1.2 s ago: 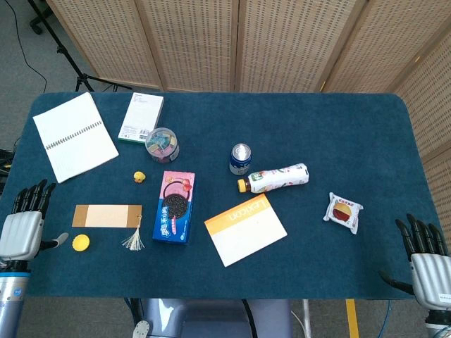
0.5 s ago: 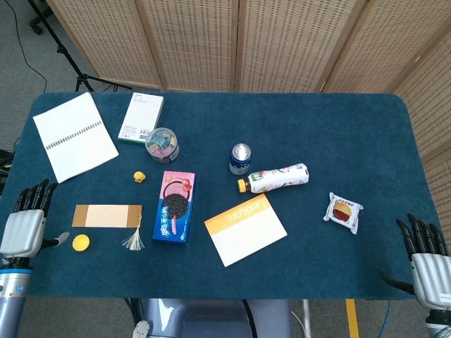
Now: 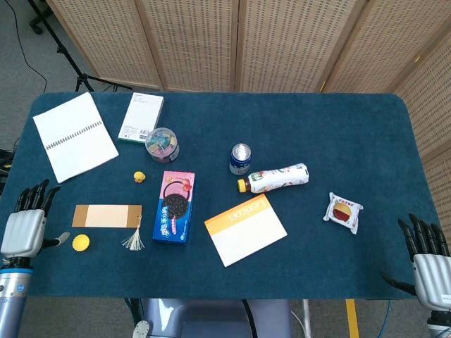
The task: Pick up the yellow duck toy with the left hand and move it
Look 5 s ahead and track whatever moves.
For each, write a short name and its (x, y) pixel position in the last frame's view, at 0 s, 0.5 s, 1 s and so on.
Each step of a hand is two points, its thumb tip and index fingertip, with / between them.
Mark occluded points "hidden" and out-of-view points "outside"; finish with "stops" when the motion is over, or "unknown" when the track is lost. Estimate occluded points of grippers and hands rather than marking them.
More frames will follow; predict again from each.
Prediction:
left robot hand: (68, 234)/(59, 187) (69, 230)/(60, 184) (84, 211)/(78, 167) (110, 187)/(110, 153) (126, 186)/(127, 162) (131, 182)/(131, 163) (137, 183)/(138, 166) (139, 184)/(139, 170) (137, 184)/(138, 171) (135, 182)/(136, 171) (132, 189)/(134, 176)

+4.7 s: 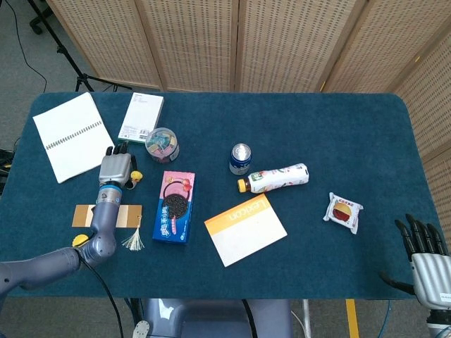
yellow duck toy: (136, 177) (134, 188) (111, 202) (96, 221) (81, 235) (76, 241) (77, 242) stops
left robot hand: (134, 182)/(135, 170) (132, 194)/(134, 181) (108, 208)/(111, 195) (92, 228)/(95, 214) (77, 241)/(81, 227) (73, 247)/(76, 233) (73, 248)/(77, 234) (76, 247)/(80, 233) (73, 247)/(73, 227) (57, 235)/(42, 196) (47, 227)/(23, 177)
right robot hand: (380, 273)/(396, 221) (378, 275)/(394, 222) (380, 275)/(397, 223) (380, 275)/(397, 223) (380, 275)/(398, 223) (381, 275)/(399, 223) (379, 275)/(398, 223) (380, 275)/(398, 223) (380, 274)/(398, 222) (384, 270)/(404, 219) (385, 268)/(407, 217)

